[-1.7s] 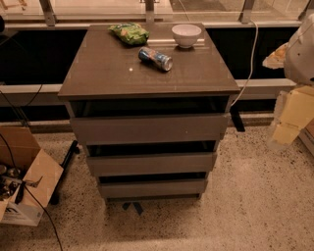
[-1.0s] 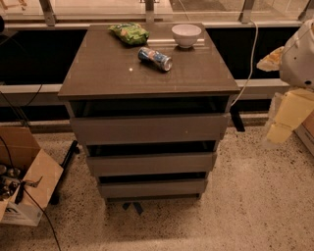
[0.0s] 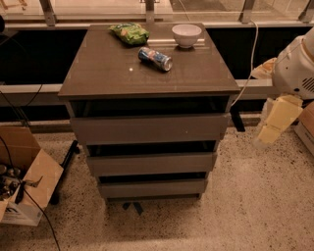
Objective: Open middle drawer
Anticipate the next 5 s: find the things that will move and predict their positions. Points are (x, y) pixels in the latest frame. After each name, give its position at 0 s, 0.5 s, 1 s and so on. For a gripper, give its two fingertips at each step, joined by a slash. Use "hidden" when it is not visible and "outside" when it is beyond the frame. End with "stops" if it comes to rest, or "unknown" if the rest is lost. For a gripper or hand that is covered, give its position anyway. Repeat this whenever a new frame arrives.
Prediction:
robot gripper: (259, 147)/(251, 75) (235, 161)/(231, 95) (218, 174)/(219, 113) (216, 174)/(216, 115) (208, 176)/(211, 121) (197, 179)/(204, 130) (192, 181)/(201, 134) (190, 183)/(201, 138) (188, 186)/(200, 144) (190, 187)/(202, 147) (189, 183)/(202, 148)

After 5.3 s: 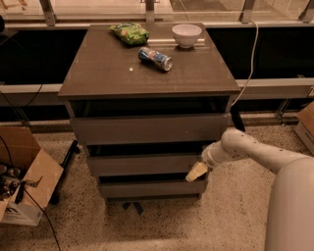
robot gripper: (188, 179)/(202, 147) (185, 176)/(199, 150) (187, 170)/(197, 153) (188, 168)/(196, 155) (188, 168)/(196, 155) (187, 170)/(197, 154) (184, 175)/(198, 151) (184, 175)/(198, 151) (184, 174)/(198, 151) (184, 176)/(199, 151) (183, 183)/(200, 148)

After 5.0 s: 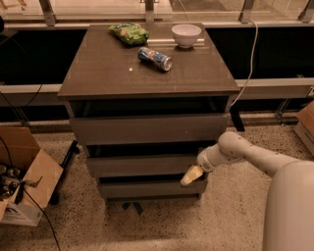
robot gripper: (183, 183)/(200, 148) (183, 182)/(199, 149) (184, 174)/(198, 151) (187, 168)/(197, 154) (188, 167)/(196, 155) (188, 167)/(196, 155) (188, 167)/(196, 155) (188, 168)/(197, 154) (185, 172)/(198, 152) (184, 177)/(199, 150) (183, 184)/(200, 148)

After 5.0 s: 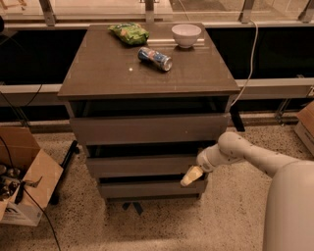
robot gripper: (183, 184)/(200, 148) (183, 182)/(199, 149) (184, 175)/(198, 151) (183, 180)/(199, 150) (183, 183)/(199, 149) (182, 181)/(196, 147) (180, 174)/(186, 143) (179, 172)/(185, 143) (177, 167)/(184, 144) (179, 158)/(181, 150) (180, 158)/(180, 155)

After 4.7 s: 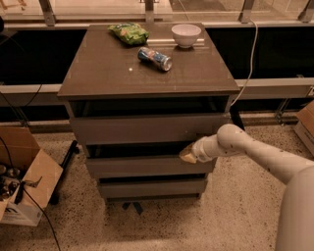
robot gripper: (180, 156)/(180, 153) (180, 158)/(179, 155) (179, 165)/(183, 152) (177, 174)/(190, 146) (177, 178)/(192, 146) (177, 173)/(189, 150) (179, 168)/(187, 154) (181, 166)/(185, 156) (181, 166)/(185, 156) (183, 170)/(186, 161) (183, 176)/(189, 158)

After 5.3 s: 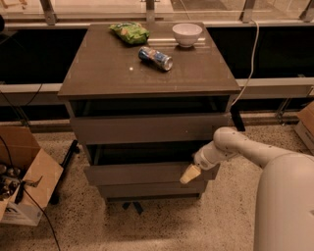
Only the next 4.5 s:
grey middle drawer: (152, 167) (152, 170) (152, 173) (152, 175) (152, 176) (152, 175) (152, 175) (152, 180) (153, 187) (152, 192)
robot gripper: (182, 181)/(192, 155) (185, 189)/(197, 162) (189, 183)/(196, 168) (190, 184)/(195, 170) (189, 186)/(195, 169) (189, 191)/(196, 167) (196, 204)/(196, 168) (198, 203)/(196, 177) (202, 203)/(199, 189) (205, 211)/(201, 196)

